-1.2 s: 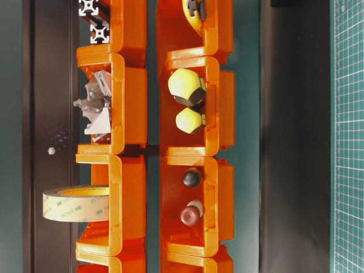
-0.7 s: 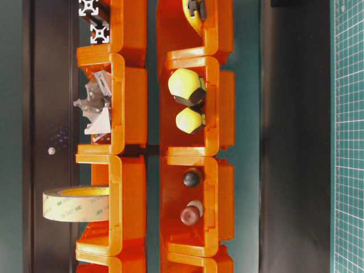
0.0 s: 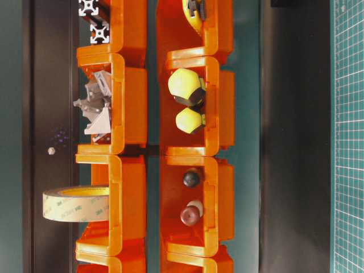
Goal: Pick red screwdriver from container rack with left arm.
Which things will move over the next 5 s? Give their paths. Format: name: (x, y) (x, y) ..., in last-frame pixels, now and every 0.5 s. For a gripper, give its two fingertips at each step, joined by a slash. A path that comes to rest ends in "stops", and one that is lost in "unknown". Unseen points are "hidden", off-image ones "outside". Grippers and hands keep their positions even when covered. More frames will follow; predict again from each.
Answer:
red and white screwdriver: (192, 212) (192, 212) (192, 212) (192, 212) (192, 212) (192, 212) (189, 212) (157, 222) (54, 258) (156, 196) (255, 134)
black two-finger gripper: outside (146, 225)/(150, 227) (192, 218)/(196, 220) (175, 208)/(207, 214) (170, 206)/(218, 215) (178, 207)/(214, 214) (179, 208)/(198, 212) (159, 216)/(169, 220) outside outside (210, 150)/(244, 169)

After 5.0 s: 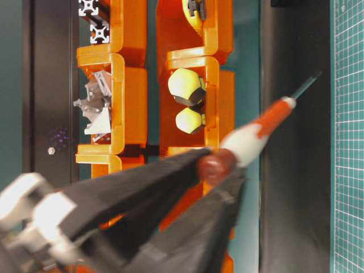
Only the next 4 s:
red and white screwdriver: (255, 134) (283, 141) (311, 133) (338, 103) (360, 80) stops
black two-finger gripper: (209, 150)/(243, 169) (248, 150)/(277, 168) (268, 147)/(305, 167) (262, 140)/(323, 168) (258, 134)/(338, 168) outside outside outside outside

